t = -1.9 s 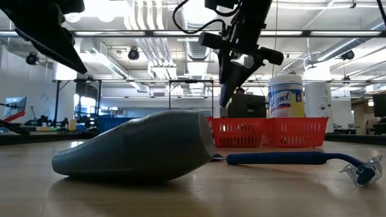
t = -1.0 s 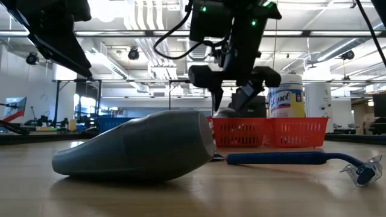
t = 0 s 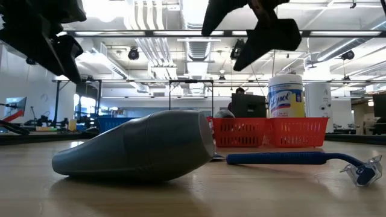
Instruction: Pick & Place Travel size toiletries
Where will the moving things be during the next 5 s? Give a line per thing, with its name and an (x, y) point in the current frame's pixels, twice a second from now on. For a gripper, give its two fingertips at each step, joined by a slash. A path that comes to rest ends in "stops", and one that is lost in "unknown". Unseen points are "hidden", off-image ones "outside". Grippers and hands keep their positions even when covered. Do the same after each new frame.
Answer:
grey toiletry bottle with label: (136, 146) (135, 147) (135, 147) (127, 152) (100, 168) (100, 168) (86, 167) (79, 167) (107, 170) (139, 164) (184, 128)
robot's left gripper: (78, 79)/(63, 72) (80, 83)/(45, 72) (95, 131)/(34, 124) (85, 172)/(5, 155) (78, 176)/(4, 156) (25, 119)/outside outside (7, 72)/outside (28, 61)/outside (38, 56)/outside (39, 56)/(0, 40)
robot's right gripper: (205, 35)/(235, 69) (224, 31)/(255, 82) outside/(300, 52) outside/(339, 41) (312, 27)/(342, 89) (177, 49)/(262, 102) (118, 6)/(213, 74) (84, 100)/(169, 140) (82, 132)/(164, 164) (178, 184)/(254, 188) (171, 127)/(223, 134)

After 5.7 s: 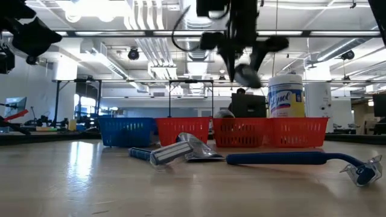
grey toiletry bottle with label: (247, 76) (245, 105) (244, 120) stops
blue disposable razor: (306, 164) (306, 164) (306, 164) (306, 164) (306, 164) (306, 164) (303, 167) (194, 28) (160, 24) (158, 15) (158, 12)
robot's left gripper: (58, 41)/(34, 23) (70, 38)/(59, 20) (73, 39)/(64, 23) (69, 40)/(55, 23) (64, 41)/(45, 23) (61, 46)/(40, 27) (59, 46)/(38, 27) (58, 32)/(19, 27) (112, 32)/(90, 42) (141, 38)/(125, 47) (146, 31)/(136, 37)
robot's right gripper: (233, 82)/(249, 83) (235, 114)/(249, 115) (223, 109)/(244, 113) (237, 66)/(260, 77) (281, 99)/(304, 120) (316, 179)/(323, 167) (321, 182)/(322, 179) (193, 35)/(195, 38) (159, 25)/(162, 28) (157, 11)/(159, 15) (155, 8)/(158, 12)

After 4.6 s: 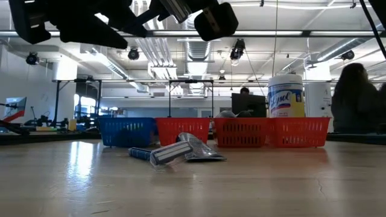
blue disposable razor: (158, 13) (158, 12) (159, 7) (159, 17) (156, 35) (166, 57) (178, 93) (189, 109) (188, 108) (185, 132) (185, 132)
robot's left gripper: (144, 36)/(127, 45) (145, 31)/(138, 36) (141, 34)/(139, 35) (142, 41)/(140, 42) (137, 52)/(136, 52) (145, 62)/(146, 60) (168, 97)/(170, 95) (185, 110)/(187, 107) (183, 108)/(185, 106) (179, 110)/(188, 99) (168, 80)/(176, 68)
robot's right gripper: (156, 9)/(159, 13) (155, 7)/(158, 11) outside/(155, 9) outside/(173, 14) outside outside outside stops

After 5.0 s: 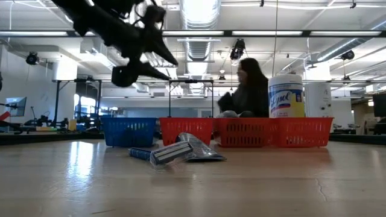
blue disposable razor: (161, 154) (161, 154) (161, 154) (160, 154) (160, 154) (155, 154) (141, 144) (157, 112) (176, 92) (184, 114) hidden
robot's left gripper: (168, 80)/(176, 68) (119, 63)/(101, 55) (132, 118)/(106, 122) (148, 152)/(126, 157) (134, 160)/(129, 161) (126, 159)/(125, 159) (108, 154)/(108, 154) (142, 86)/(142, 86) (168, 90)/(169, 90) (174, 113)/(175, 112) (168, 111)/(175, 106)
robot's right gripper: outside outside/(257, 6) outside outside outside outside outside outside/(270, 1) outside outside outside

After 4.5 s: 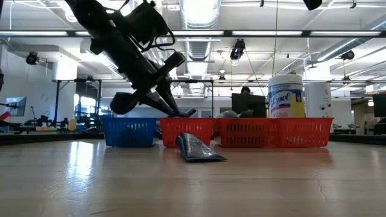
dark glossy squeeze tube: (198, 148) (198, 148) (198, 148) (198, 148) (198, 148) (198, 148) (197, 148) (196, 148) (194, 147) (201, 108) (209, 78)
robot's left gripper: (174, 113)/(175, 112) (168, 111)/(175, 106) (160, 52)/(160, 46) (124, 42)/(121, 36) (105, 65)/(98, 58) (145, 70)/(133, 69) (188, 107)/(165, 116) (193, 144)/(170, 152) (176, 148)/(164, 151) (179, 105)/(170, 105) (195, 63)/(192, 63)
robot's right gripper: outside outside outside/(249, 17) (218, 55)/(243, 72) (224, 25)/(251, 43) (248, 4)/(275, 24) (255, 1)/(283, 22) outside/(287, 17) (272, 3)/(295, 21) outside/(302, 21) outside/(254, 34)

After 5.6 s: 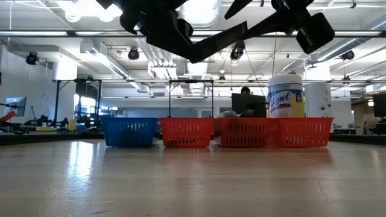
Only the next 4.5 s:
dark glossy squeeze tube: (218, 43) (218, 47) (220, 56) (294, 68) (288, 105) (288, 125) (291, 131) stops
robot's left gripper: (197, 60)/(194, 59) (197, 60)/(194, 60) (192, 61)/(182, 59) (158, 67)/(147, 65) (128, 61)/(118, 53) (106, 65)/(97, 56) (102, 67)/(92, 59) (82, 43)/(67, 22) (66, 45)/(59, 17) (69, 39)/(63, 15)
robot's right gripper: (226, 19)/(237, 38) (233, 35)/(235, 38) (238, 42)/(238, 42) (304, 52)/(304, 52) (297, 90)/(297, 90) (285, 101)/(301, 106) (298, 104)/(319, 107) (252, 45)/(260, 52) (254, 23)/(255, 28) (289, 30)/(289, 32)

